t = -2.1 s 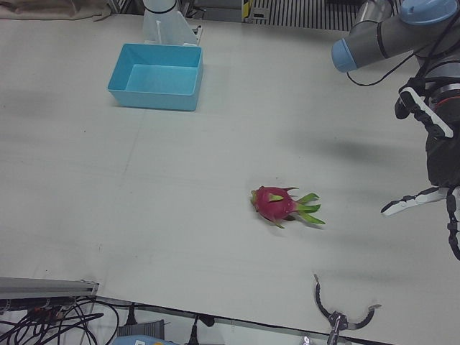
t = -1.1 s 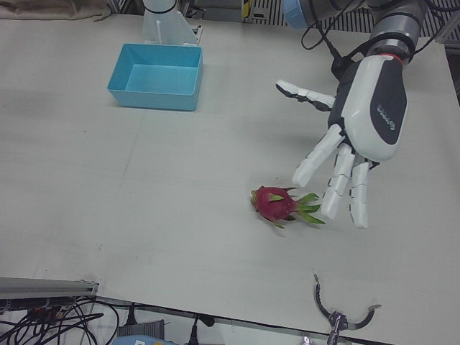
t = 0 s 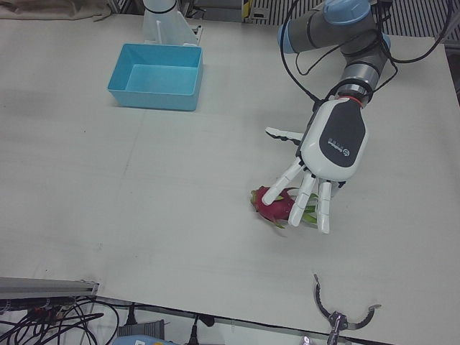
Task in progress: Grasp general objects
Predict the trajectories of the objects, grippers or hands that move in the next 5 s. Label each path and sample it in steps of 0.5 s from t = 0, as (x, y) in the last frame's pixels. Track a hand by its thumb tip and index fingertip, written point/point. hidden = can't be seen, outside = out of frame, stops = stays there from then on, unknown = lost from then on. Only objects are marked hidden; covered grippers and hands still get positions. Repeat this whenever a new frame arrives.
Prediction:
white five-fingered robot hand: (266, 129)/(264, 202) (264, 134)/(260, 200) (238, 133)/(230, 198) (206, 132)/(194, 197) (186, 134)/(172, 197) (212, 146)/(198, 203) (238, 159)/(225, 210) (250, 167)/(237, 217) (253, 172)/(242, 224) (254, 177)/(245, 226) (255, 181)/(247, 226)

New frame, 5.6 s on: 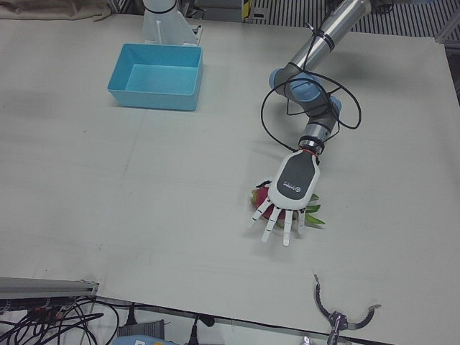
pink dragon fruit: (282, 206) (284, 205) (287, 205) (289, 202) (291, 191) (293, 181) (294, 183) (294, 187) stops
white five-fingered robot hand: (256, 186)/(249, 226) (258, 189)/(255, 224) (261, 192)/(260, 222) (263, 193)/(264, 218) (264, 185)/(266, 211) (266, 178)/(267, 204) (263, 171)/(268, 209) (270, 162)/(267, 210) (278, 156)/(267, 206) stops

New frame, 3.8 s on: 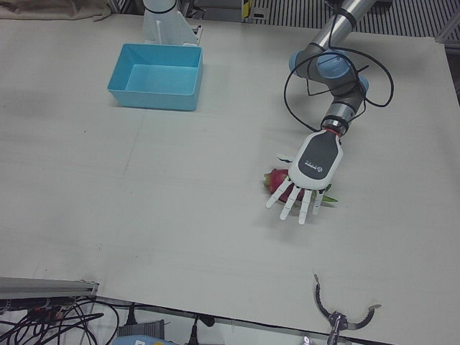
pink dragon fruit: (294, 187) (294, 187) (294, 187) (294, 187) (294, 187) (294, 187) (294, 186) (294, 185) (294, 183) (295, 181) (286, 166)
white five-fingered robot hand: (277, 156)/(267, 206) (278, 157)/(267, 206) (279, 157)/(267, 206) (280, 158)/(267, 206) (277, 159)/(266, 207) (273, 159)/(264, 209) (272, 162)/(268, 207) (271, 165)/(273, 203) (270, 168)/(277, 200) (272, 169)/(281, 199) (264, 154)/(273, 186)

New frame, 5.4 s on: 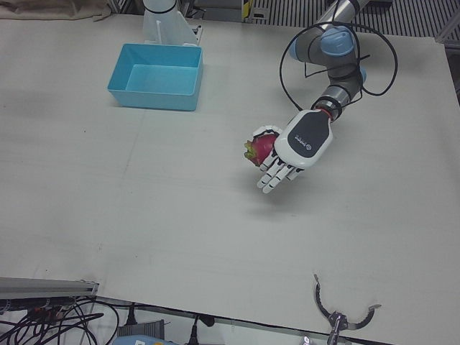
pink dragon fruit: (275, 149) (272, 121) (265, 103) (258, 85) (230, 59) (204, 41) (196, 36) (188, 32) (178, 26) (165, 18) (163, 23)
metal reacher claw tool: (341, 315) (341, 315) (341, 315) (341, 315) (341, 315) (341, 314) (341, 313) (341, 312) (339, 312) (334, 311) (316, 304)
white five-fingered robot hand: (253, 136)/(262, 170) (254, 103)/(254, 145) (252, 83)/(244, 125) (250, 64)/(234, 105) (224, 40)/(208, 77) (197, 22)/(183, 55) (190, 18)/(176, 49) (182, 14)/(169, 42) (171, 8)/(160, 35) (158, 0)/(147, 27) (158, 1)/(132, 24)

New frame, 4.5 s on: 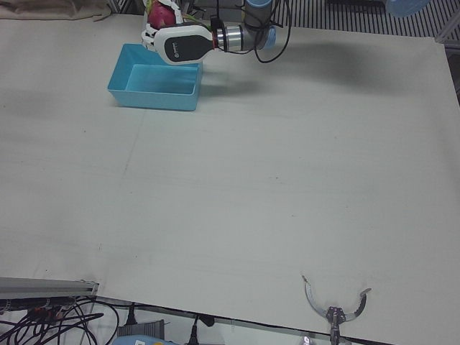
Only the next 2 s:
pink dragon fruit: (165, 18) (163, 22) (160, 27) (161, 39) (172, 73)
metal reacher claw tool: (335, 311) (317, 305) (299, 298) (285, 293) (285, 293)
white five-fingered robot hand: (158, 0)/(147, 27) (158, 1)/(132, 24) (158, 2)/(117, 22) (156, 2)/(104, 22) (153, 0)/(102, 31)

